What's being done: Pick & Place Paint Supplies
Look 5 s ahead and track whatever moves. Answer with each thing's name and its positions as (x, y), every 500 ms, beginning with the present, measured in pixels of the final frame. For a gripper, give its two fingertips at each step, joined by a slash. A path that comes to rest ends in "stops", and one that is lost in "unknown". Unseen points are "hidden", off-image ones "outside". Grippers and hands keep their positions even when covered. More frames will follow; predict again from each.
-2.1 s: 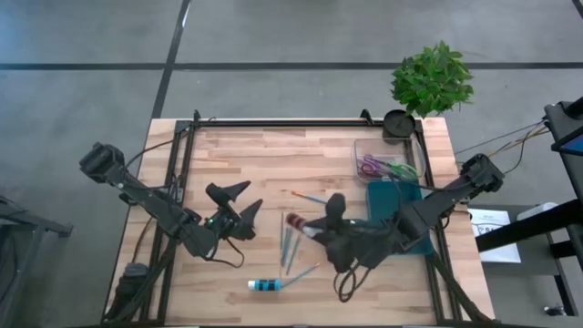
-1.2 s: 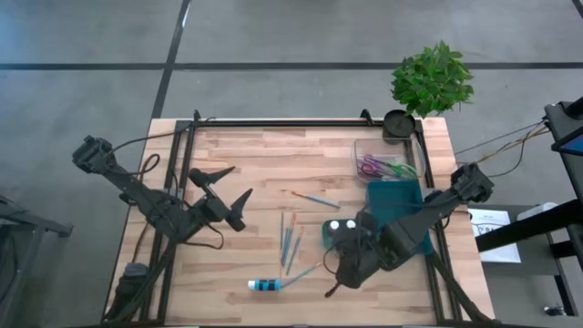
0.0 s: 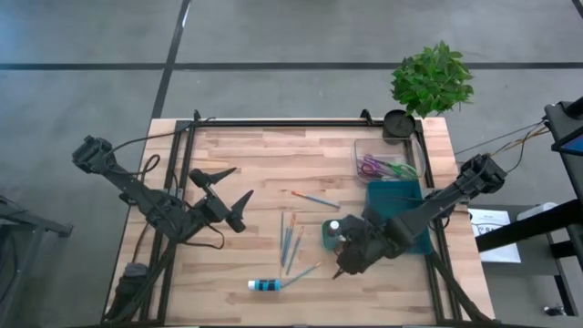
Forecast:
robot's left gripper: (237, 168)/(253, 190) (237, 168)/(253, 190) (237, 168)/(253, 190) (237, 169)/(254, 191) (238, 169)/(254, 191) (238, 169)/(254, 191) (238, 170)/(254, 192) (238, 170)/(254, 192) (242, 176)/(254, 199) (251, 240)/(245, 260) (250, 264)/(246, 281)
robot's right gripper: (342, 241)/(345, 235) (338, 240)/(342, 234) (337, 242)/(340, 236) (332, 243)/(335, 237) (333, 241)/(335, 235) (333, 244)/(335, 238) (333, 246)/(337, 236) (332, 245)/(337, 233) (333, 256)/(337, 241) (335, 264)/(338, 247) (335, 265)/(338, 248)

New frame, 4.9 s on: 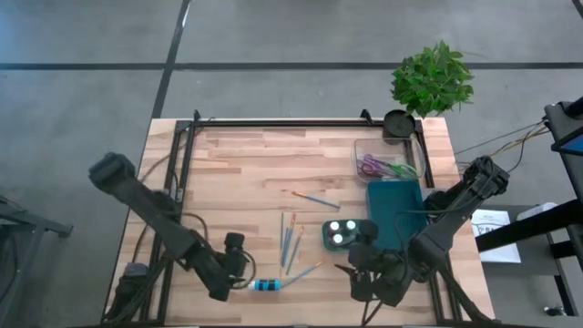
blue paint bottle with white cap: (265, 285) (265, 285) (265, 285) (265, 285) (265, 285) (266, 282) (272, 280) (280, 274) (284, 272) stops
robot's left gripper: (249, 262)/(245, 279) (248, 277)/(243, 294) (250, 276)/(247, 293) (252, 278)/(248, 294) (255, 279)/(252, 294) (256, 279)/(255, 287) (263, 275)/(262, 284) (270, 269)/(269, 277) (274, 268)/(273, 276) stops
robot's right gripper: (335, 264)/(338, 248) (336, 268)/(338, 251) (337, 271)/(339, 254) (336, 272)/(338, 255) (336, 272)/(338, 255) (336, 271)/(338, 254) (324, 283)/(324, 265) (312, 282)/(309, 265) (294, 280)/(292, 266) stops

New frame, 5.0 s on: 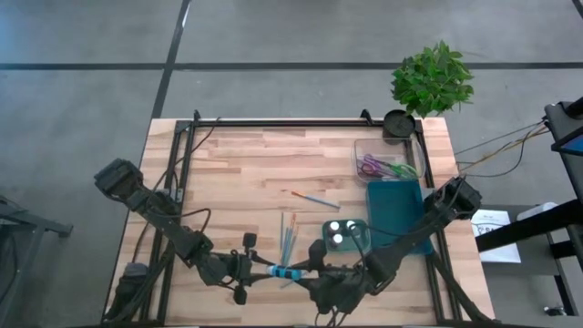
blue paint bottle with white cap: (285, 272) (284, 277) (282, 282) (281, 287) (281, 290) (281, 290) (281, 292) (281, 292) (281, 290) (282, 288) (282, 283)
robot's left gripper: (275, 268)/(273, 277) (274, 260)/(272, 274) (264, 241)/(266, 257) (264, 268)/(263, 287) (265, 271)/(264, 290) (266, 279)/(264, 291) (267, 282)/(265, 295) (269, 288)/(265, 301) (270, 287)/(266, 300) (274, 277)/(271, 290) (276, 272)/(275, 281)
robot's right gripper: (293, 276)/(291, 265) (293, 275)/(291, 267) (294, 282)/(293, 273) (293, 291)/(292, 282) stops

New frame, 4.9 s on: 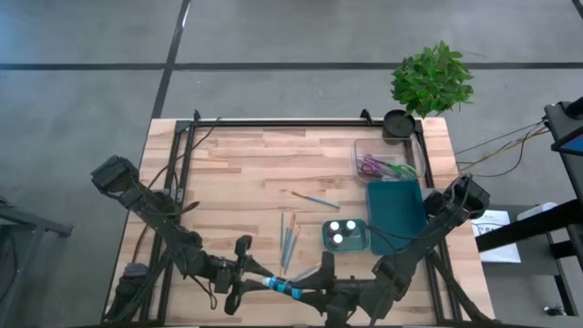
blue paint bottle with white cap: (282, 288) (282, 261) (290, 256) (295, 256) (296, 256) (296, 253) (296, 253) (297, 272) (295, 280) (292, 286) (290, 288)
robot's left gripper: (276, 273)/(275, 282) (274, 253)/(274, 262) (278, 247)/(278, 256) (285, 251)/(285, 259) (286, 249)/(286, 258) (286, 247)/(286, 256) (286, 248)/(285, 261) (276, 239)/(277, 255) (284, 273)/(282, 286) (281, 287)/(279, 297) (283, 290)/(280, 300)
robot's right gripper: (291, 293)/(290, 285) (293, 286)/(293, 273) (295, 274)/(296, 257) (294, 258)/(294, 242) (294, 258)/(295, 242) (295, 254)/(295, 244) (297, 255)/(297, 247) (299, 272)/(300, 263) (300, 296)/(300, 288) (298, 294)/(298, 286) (293, 290)/(292, 282)

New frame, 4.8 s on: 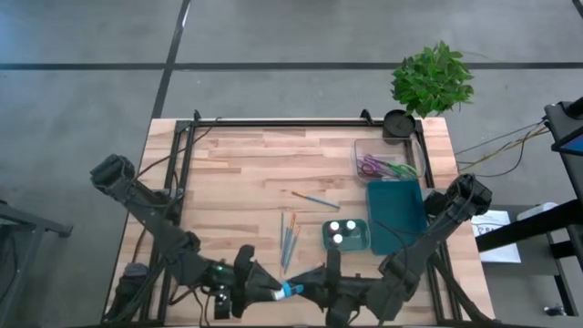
blue paint bottle with white cap: (291, 289) (289, 288) (289, 286) (290, 285) (288, 283) (284, 280) (281, 277) (283, 280) (282, 274) (281, 268) (282, 269)
robot's left gripper: (282, 289)/(280, 300) (282, 294)/(279, 304) (283, 293)/(281, 301) (284, 292)/(282, 299) (283, 287)/(281, 295) (279, 273)/(277, 281) (274, 288)/(271, 296) (278, 287)/(274, 295) (276, 278)/(272, 287) (275, 272)/(271, 281) (282, 269)/(277, 277)
robot's right gripper: (294, 289)/(293, 281) (291, 288)/(291, 280) (291, 287)/(291, 278) (291, 284)/(291, 276) (291, 279)/(291, 264) (296, 273)/(298, 256) (297, 269)/(299, 253) (294, 267)/(296, 251) (300, 267)/(303, 252) (305, 276)/(305, 263) (307, 292)/(301, 281)

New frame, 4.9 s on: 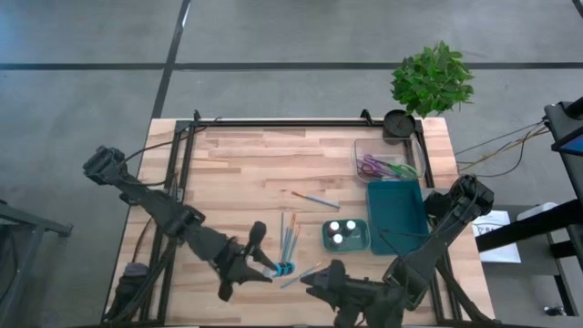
blue paint bottle with white cap: (281, 270) (282, 268) (283, 265) (283, 263) (285, 263) (288, 262) (292, 263) (295, 263) stops
robot's left gripper: (279, 271)/(274, 279) (290, 273)/(285, 281) (288, 272)/(282, 280) (284, 262)/(279, 270) (281, 261)/(276, 269) (298, 261)/(294, 268) (304, 262)/(300, 270) (304, 261)/(300, 271) (307, 260)/(301, 270) (285, 247)/(279, 258) (245, 212)/(240, 225)
robot's right gripper: (307, 291)/(302, 281) (300, 289)/(291, 278) (298, 287)/(287, 275) (306, 288)/(296, 274) (316, 293)/(306, 277) (323, 297)/(314, 280) (336, 306)/(328, 288) (337, 307)/(329, 288) (337, 306)/(330, 287) (335, 305)/(329, 285) (311, 274)/(305, 253)

